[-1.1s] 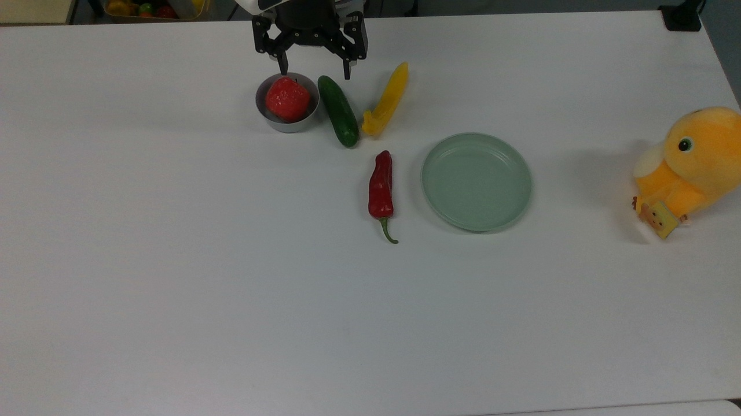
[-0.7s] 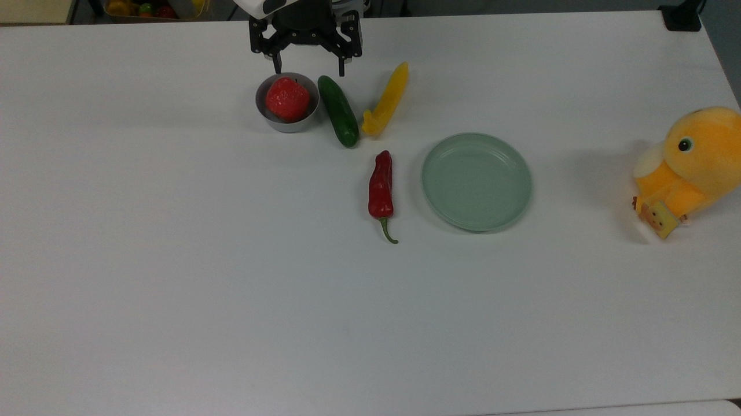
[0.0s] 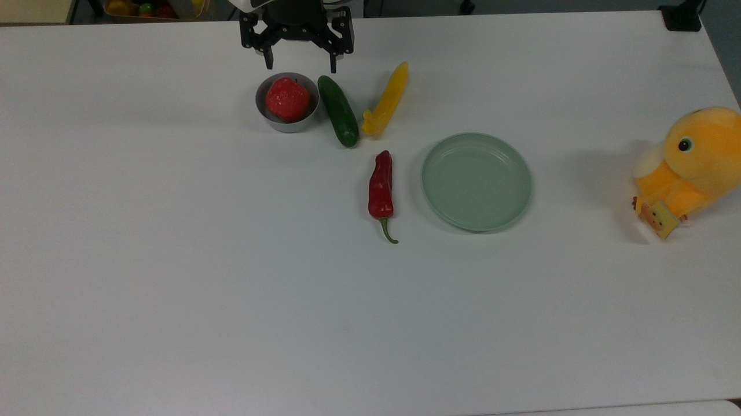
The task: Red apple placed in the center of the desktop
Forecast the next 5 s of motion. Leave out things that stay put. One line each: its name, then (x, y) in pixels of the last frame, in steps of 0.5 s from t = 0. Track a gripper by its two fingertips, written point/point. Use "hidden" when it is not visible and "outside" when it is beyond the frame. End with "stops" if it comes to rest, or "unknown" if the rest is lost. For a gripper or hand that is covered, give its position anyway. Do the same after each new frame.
red apple: (287, 99) (287, 99) (287, 99) (287, 99) (287, 99) (287, 100) (287, 102) (285, 100) (269, 112) (262, 149) (265, 181)
gripper: (272, 64)/(330, 67) (263, 57)/(321, 61) (253, 49)/(307, 53) (242, 71)/(292, 68) (253, 86)/(300, 80) (261, 97)/(306, 90) (264, 99)/(298, 93) (263, 93)/(298, 87) (240, 92)/(278, 89) (240, 152)/(278, 152) (244, 171)/(281, 173)

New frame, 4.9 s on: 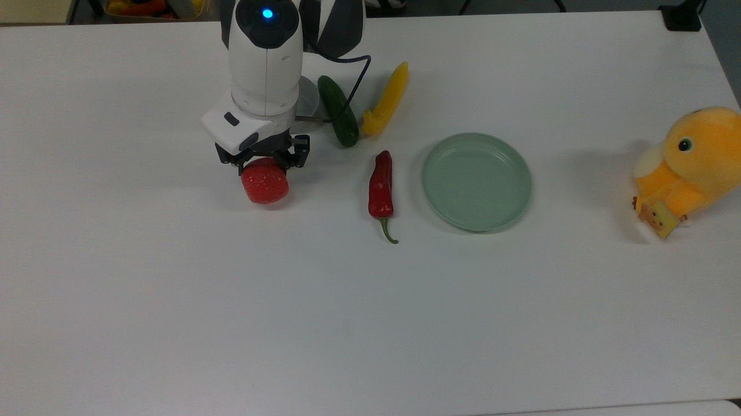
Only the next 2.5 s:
gripper: (244, 170)/(281, 172) (239, 171)/(290, 173) (238, 171)/(290, 174) (224, 151)/(278, 156) (228, 87)/(285, 95) (274, 71)/(333, 76)

